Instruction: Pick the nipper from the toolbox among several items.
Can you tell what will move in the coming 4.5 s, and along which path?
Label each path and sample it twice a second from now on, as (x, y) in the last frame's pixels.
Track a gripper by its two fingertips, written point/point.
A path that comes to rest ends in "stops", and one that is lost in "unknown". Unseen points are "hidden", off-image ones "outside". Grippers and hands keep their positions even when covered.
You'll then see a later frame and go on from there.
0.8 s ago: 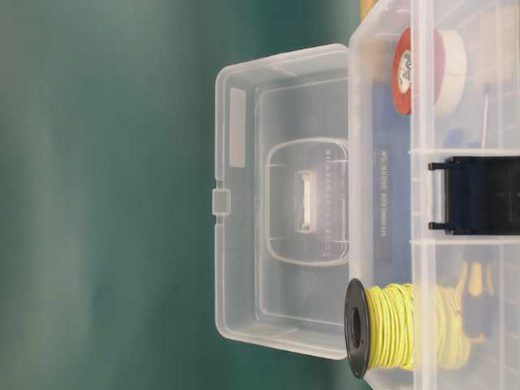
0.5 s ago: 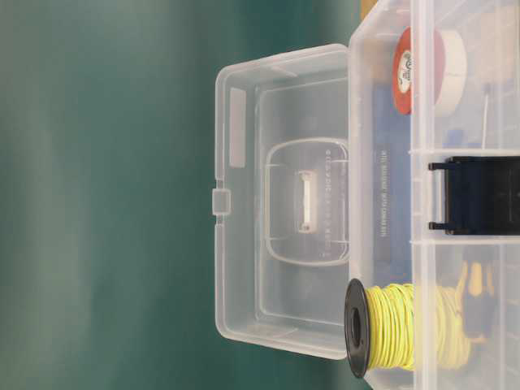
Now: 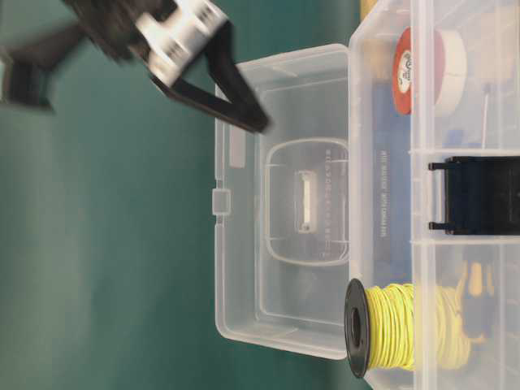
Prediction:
blue-handled nipper pliers: (459, 191) (459, 191) (459, 191) (385, 192) (303, 175) (359, 162) (499, 171) hidden hidden hidden
black robot gripper: (267, 126)/(260, 130) (390, 164)/(378, 166) (449, 185)/(440, 186) (383, 188)/(377, 188) (302, 160)/(295, 162) (359, 131)/(347, 138) (499, 125)/(482, 141) outside (393, 65)/(351, 107) outside

